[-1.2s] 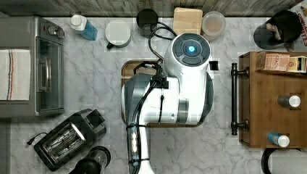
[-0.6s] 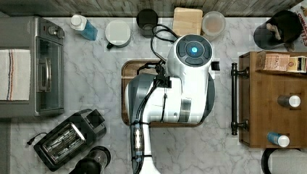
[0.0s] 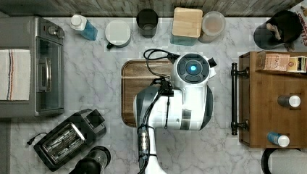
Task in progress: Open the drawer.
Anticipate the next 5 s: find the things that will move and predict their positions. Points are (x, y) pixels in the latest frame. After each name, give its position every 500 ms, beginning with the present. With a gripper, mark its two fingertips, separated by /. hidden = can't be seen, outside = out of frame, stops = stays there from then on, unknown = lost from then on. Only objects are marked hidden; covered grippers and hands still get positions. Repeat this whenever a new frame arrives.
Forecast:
wooden drawer with black handle: (268, 99) (268, 99) (268, 99) (268, 99) (268, 99) (268, 99) (268, 99) (268, 99) (268, 99) (267, 99) (257, 99)
gripper: (191, 89)/(169, 83) (213, 95)/(191, 92) (239, 97)/(218, 93) (252, 91)/(230, 88) (246, 85)/(223, 83) (244, 81)/(222, 80) (242, 91)/(221, 89) (239, 96)/(218, 94) (238, 94)/(218, 94) (236, 92)/(217, 92) (230, 90)/(211, 86)

